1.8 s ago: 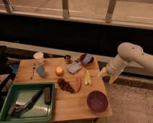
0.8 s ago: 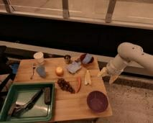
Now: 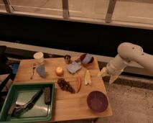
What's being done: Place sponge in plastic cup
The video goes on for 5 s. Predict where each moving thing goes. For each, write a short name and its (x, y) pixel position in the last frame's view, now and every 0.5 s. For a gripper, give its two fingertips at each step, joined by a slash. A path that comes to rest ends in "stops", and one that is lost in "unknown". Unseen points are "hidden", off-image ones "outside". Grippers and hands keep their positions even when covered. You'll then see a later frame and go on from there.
robot's right gripper: (97, 76)/(110, 80) (96, 75)/(109, 78) (85, 63)/(99, 63) (81, 50)/(95, 50) (80, 45)/(94, 46) (82, 49)/(95, 50) (82, 52)/(93, 53) (82, 51)/(94, 53) (85, 50)/(95, 52) (85, 52)/(95, 54) (85, 52)/(96, 54)

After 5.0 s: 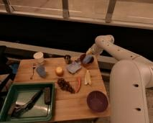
blue sponge: (88, 59) (88, 59) (87, 60) (86, 59) (84, 59) (84, 57) (81, 53) (75, 51) (69, 51) (64, 52) (55, 53)
robot's right gripper: (85, 52)/(96, 54) (83, 53)/(93, 55) (83, 54)/(92, 56) (86, 55)/(88, 56) (87, 55)/(88, 55) (88, 52)/(89, 53) (86, 48)/(87, 48) (75, 45)/(76, 45) (74, 46)/(75, 46) (67, 47)/(68, 46) (58, 47)/(58, 47)

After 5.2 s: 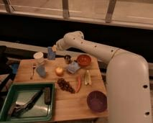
blue sponge: (51, 53) (52, 53) (45, 55) (40, 59) (38, 62) (38, 64) (39, 65) (39, 66) stops
robot's right gripper: (54, 48)/(55, 48) (54, 48)/(54, 48) (46, 49)/(47, 48) (42, 53)/(43, 53) (39, 56)/(40, 56) (40, 58)/(40, 58) (42, 59)/(42, 59) (42, 61)/(42, 60) (40, 61)/(43, 61) (37, 63)/(46, 59) (36, 64)/(47, 59)

